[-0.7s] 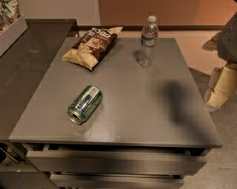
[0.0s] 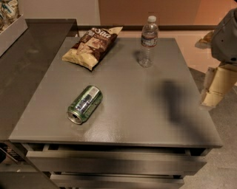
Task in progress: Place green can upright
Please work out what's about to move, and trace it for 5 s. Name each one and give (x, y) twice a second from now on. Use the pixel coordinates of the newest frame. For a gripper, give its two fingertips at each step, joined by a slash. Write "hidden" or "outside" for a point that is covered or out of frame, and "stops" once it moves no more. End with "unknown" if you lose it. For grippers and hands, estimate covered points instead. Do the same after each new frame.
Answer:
robot gripper: (205, 109)/(196, 45) (187, 113)/(168, 51) (168, 117)/(140, 56) (151, 119)/(113, 62) (134, 117)/(88, 70) (117, 116)/(62, 78) (109, 114)/(52, 83) (108, 112)/(53, 85) (111, 113)/(59, 86) (112, 114)/(66, 90) (106, 114)/(75, 97)

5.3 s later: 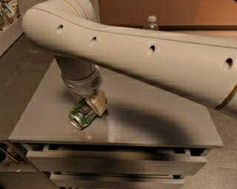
green soda can: (87, 111) (85, 103) (84, 88) (84, 80) (83, 76) (85, 78) (89, 80) (91, 81) (92, 82) (94, 84) (94, 85)
robot gripper: (101, 114)/(80, 102) (98, 108)/(81, 94) (96, 98)/(84, 83) (91, 94)/(83, 77) (86, 92)/(82, 74) (86, 93)/(84, 75) (87, 95)/(88, 75) (88, 95)/(90, 76) (88, 96)/(91, 77) (90, 98)/(93, 79) (91, 99)/(94, 80)

